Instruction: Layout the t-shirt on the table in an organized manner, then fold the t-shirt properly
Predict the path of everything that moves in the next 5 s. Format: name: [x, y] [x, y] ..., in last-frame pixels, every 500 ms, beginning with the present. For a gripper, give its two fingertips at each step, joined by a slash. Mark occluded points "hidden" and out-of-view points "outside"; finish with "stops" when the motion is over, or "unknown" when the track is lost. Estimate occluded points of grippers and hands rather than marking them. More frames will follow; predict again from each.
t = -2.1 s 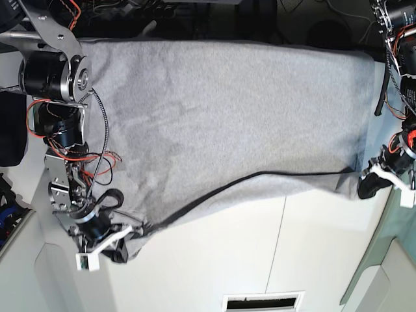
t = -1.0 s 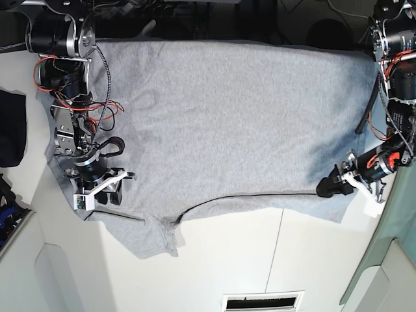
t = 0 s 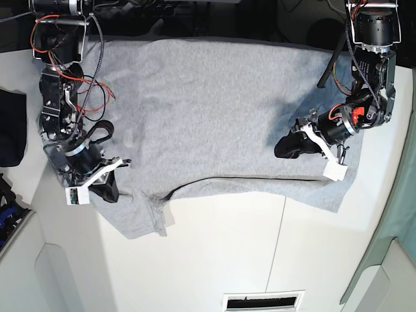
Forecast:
grey t-shirt: [197, 126] [197, 126] [197, 126] [197, 126] [197, 125] [197, 126] [197, 126] [198, 128] [197, 132] [196, 135] [196, 139]
robot's left gripper: [279, 155]/[273, 154] [232, 164]/[231, 164] [223, 176]/[222, 176] [221, 182]/[221, 182] [240, 221]/[239, 221] [216, 158]/[216, 158] [204, 124]/[203, 124] [214, 138]/[213, 138] [310, 120]/[309, 120] [309, 109]/[309, 109] [302, 165]/[301, 165]
robot's right gripper: [116, 202]/[116, 202] [153, 178]/[153, 178] [153, 168]/[153, 168] [155, 150]/[155, 150] [155, 144]/[155, 144] [152, 186]/[152, 186] [175, 194]/[175, 194] [149, 223]/[149, 223] [118, 148]/[118, 148] [109, 141]/[109, 141] [103, 197]/[103, 197]

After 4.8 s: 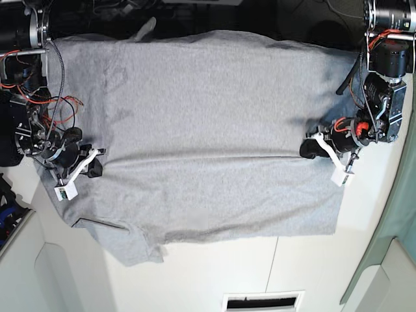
grey t-shirt: [196, 138] [195, 141] [195, 143] [196, 150] [197, 166] [195, 168] [194, 170] stops
robot's left gripper: [301, 151]/[300, 151] [310, 166]/[310, 166] [304, 114]/[303, 113] [291, 130]/[290, 130] [296, 158]/[296, 158] [308, 126]/[308, 126] [299, 111]/[299, 111] [294, 122]/[294, 122] [351, 113]/[343, 111] [355, 82]/[344, 79] [347, 76]/[336, 75]
robot's right gripper: [100, 176]/[100, 177] [101, 181]/[101, 181] [79, 116]/[79, 117] [78, 157]/[78, 157] [80, 198]/[80, 198] [89, 141]/[89, 141] [78, 145]/[78, 145] [69, 180]/[69, 180] [40, 119]/[40, 119] [55, 86]/[44, 84] [97, 85]/[86, 83]

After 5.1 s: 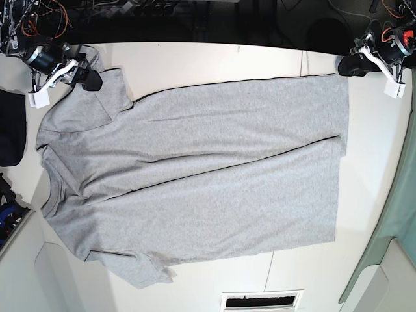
grey t-shirt: [190, 170] [190, 170] [190, 170] [189, 164] [190, 172] [190, 180] [191, 189] [191, 189] [191, 189] [192, 186] [193, 183]
robot's left gripper: [349, 77]/[337, 76] [349, 88]/[336, 87] [321, 87]/[320, 87] [353, 88]/[352, 88] [368, 103]/[367, 102] [355, 129]/[354, 129] [359, 127]/[350, 127] [361, 114]/[350, 116] [345, 100]/[333, 104] [337, 114]/[323, 116] [325, 113]/[324, 113]
robot's right gripper: [99, 85]/[88, 83] [98, 85]/[88, 83] [93, 82]/[93, 82] [55, 89]/[54, 89] [34, 130]/[33, 130] [63, 182]/[62, 182] [66, 160]/[54, 158] [36, 148]/[26, 142] [47, 130]/[33, 122] [52, 143]/[39, 133] [57, 136]/[57, 136]

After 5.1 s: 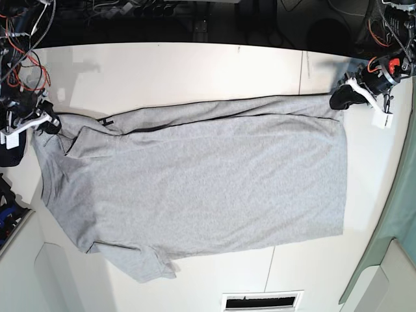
grey t-shirt: [193, 182] [194, 156] [194, 146] [194, 146] [194, 146] [194, 146] [194, 146] [194, 145] [188, 131] stops
robot's left gripper: [331, 109]/[329, 109] [349, 94]/[348, 94] [370, 105]/[358, 102] [379, 113]/[364, 108] [380, 158]/[365, 158] [356, 186]/[341, 192] [345, 183]/[344, 184] [350, 191]/[349, 191] [342, 161]/[341, 161] [335, 142]/[334, 141] [334, 133]/[333, 133]
robot's right gripper: [54, 133]/[53, 133] [48, 93]/[48, 93] [34, 135]/[23, 131] [33, 209]/[20, 202] [50, 184]/[39, 177] [59, 188]/[48, 181] [68, 193]/[63, 191] [51, 200]/[50, 200] [39, 160]/[38, 160] [37, 206]/[23, 200] [100, 204]/[83, 201]

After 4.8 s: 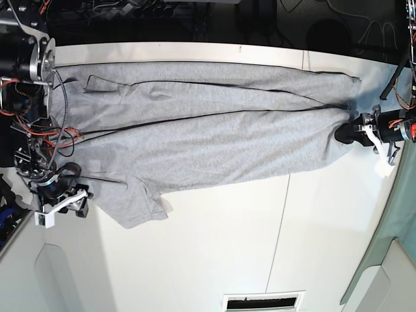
grey t-shirt: [187, 131] [186, 130] [190, 117] [194, 106] [195, 105] [195, 105] [195, 105] [195, 105] [199, 106] [206, 111] [176, 108]
robot's left gripper: [334, 138]/[334, 138] [334, 134]/[333, 134] [343, 134]/[342, 134] [354, 130]/[354, 130] [355, 101]/[347, 100] [372, 115]/[361, 115] [360, 107]/[347, 106] [347, 98]/[335, 98] [357, 121]/[356, 121] [341, 144]/[339, 143] [231, 112]/[224, 104]
robot's right gripper: [81, 218]/[65, 214] [110, 208]/[109, 208] [68, 201]/[67, 201] [65, 150]/[65, 150] [81, 130]/[68, 129] [82, 130]/[68, 129] [87, 129]/[73, 128] [87, 130]/[73, 129] [87, 130]/[73, 129] [87, 133]/[74, 131] [81, 138]/[68, 136]

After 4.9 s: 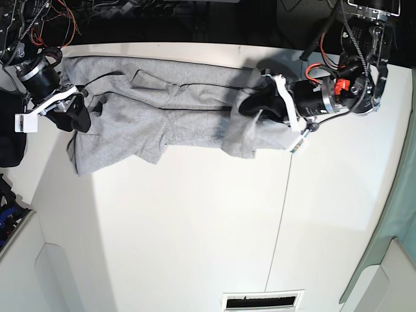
grey t-shirt: [177, 108] [175, 106] [175, 105] [164, 124] [166, 135] [196, 120] [197, 116] [200, 114] [210, 112] [221, 109] [221, 109]
robot's left gripper: [242, 113]/[241, 112] [217, 113]/[204, 99] [257, 136]/[243, 126] [311, 121]/[296, 114] [293, 97]/[280, 94] [294, 100]/[281, 97] [290, 127]/[289, 126] [198, 77]/[198, 76] [236, 141]/[235, 140] [273, 163]/[272, 163] [330, 33]/[329, 32]
robot's right gripper: [85, 135]/[72, 134] [70, 135]/[50, 130] [116, 132]/[97, 128] [86, 145]/[85, 145] [158, 170]/[156, 171] [268, 94]/[246, 117] [224, 179]/[223, 180] [208, 187]/[208, 187] [184, 131]/[184, 131] [164, 140]/[164, 140] [139, 12]/[139, 12]

